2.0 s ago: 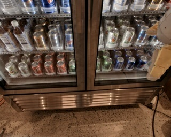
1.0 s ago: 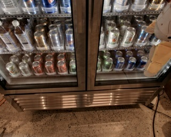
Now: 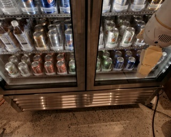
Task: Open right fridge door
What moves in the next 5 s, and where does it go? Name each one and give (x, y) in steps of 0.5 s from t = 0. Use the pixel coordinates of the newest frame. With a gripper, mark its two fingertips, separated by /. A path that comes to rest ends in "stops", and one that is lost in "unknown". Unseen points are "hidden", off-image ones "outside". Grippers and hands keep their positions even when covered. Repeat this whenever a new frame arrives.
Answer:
robot gripper: (137, 37)/(140, 77) (130, 40)/(133, 81) (116, 44)/(123, 86) (116, 44)/(124, 86) (118, 46)/(129, 85) (116, 46)/(130, 85) (114, 46)/(130, 84) (110, 48)/(130, 84) (109, 48)/(129, 84) (110, 47)/(126, 85) (111, 47)/(125, 85)

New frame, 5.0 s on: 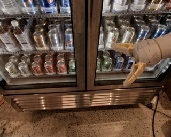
steel-framed glass fridge door: (128, 42) (128, 42) (128, 42) (128, 42) (128, 42) (128, 42) (128, 42) (132, 45) stops
robot gripper: (111, 47)/(125, 85) (108, 45)/(126, 84) (106, 42)/(125, 81) (105, 31)/(123, 67) (105, 24)/(120, 57) (104, 19)/(116, 49) (103, 13)/(113, 41) (108, 17)/(115, 42) (108, 17)/(118, 44) (110, 17)/(119, 44) (115, 16)/(123, 45)

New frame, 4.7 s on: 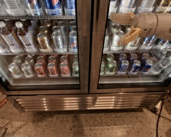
steel-framed glass fridge door: (132, 45) (132, 45) (133, 46) (135, 47) (137, 48) (137, 48) (137, 48) (139, 50) (142, 52) stops
robot gripper: (111, 16)/(120, 44) (117, 15)/(124, 45) (118, 15)/(125, 45) (118, 16)/(124, 44) (117, 17)/(123, 43) (119, 16)/(125, 45) (121, 15)/(127, 46) (125, 16)/(129, 47) (126, 18)/(130, 49) (126, 19)/(132, 52) (126, 19)/(132, 53)

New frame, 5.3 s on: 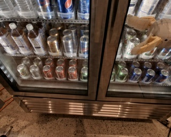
steel-framed glass fridge door: (142, 53) (142, 53) (143, 54) (145, 55) (147, 57) (147, 56) (146, 55) (146, 54) (146, 53) stops
robot gripper: (126, 19)/(132, 53) (129, 20)/(133, 57) (128, 21)/(130, 55) (125, 23)/(126, 49) (123, 25)/(122, 44) (125, 26)/(124, 38) (128, 28)/(125, 33) (126, 29)/(124, 33) (125, 30)/(124, 33) (124, 29)/(125, 38) (127, 23)/(129, 50)

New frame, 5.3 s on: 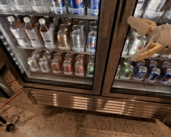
steel-framed glass fridge door: (145, 52) (145, 52) (145, 52) (149, 56) (153, 60) (153, 60) (153, 60) (153, 60) (151, 58) (150, 56) (148, 54)
robot gripper: (128, 19)/(132, 59) (131, 19)/(132, 58) (135, 19)/(133, 58) (140, 19)/(134, 57) (143, 20)/(134, 56) (143, 20)/(130, 45) (143, 20)/(130, 35) (143, 20)/(131, 32) (137, 22)/(131, 32) (136, 23)/(131, 32) (136, 24)/(131, 32)

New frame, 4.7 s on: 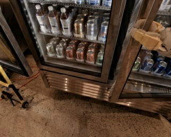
steel-framed glass fridge door: (149, 56) (144, 51) (136, 49) (131, 48) (127, 48) (127, 48) (127, 48) (134, 53) (150, 66) (149, 66) (148, 65)
robot gripper: (135, 24)/(131, 32) (134, 29)/(129, 36) (131, 35)/(127, 40) (129, 35)/(126, 40) (128, 36)/(126, 40) (125, 46)/(124, 49) (123, 56)/(122, 59) (124, 69)/(122, 72) (126, 100)/(124, 103) (125, 100)/(123, 103) (122, 101)/(121, 104)

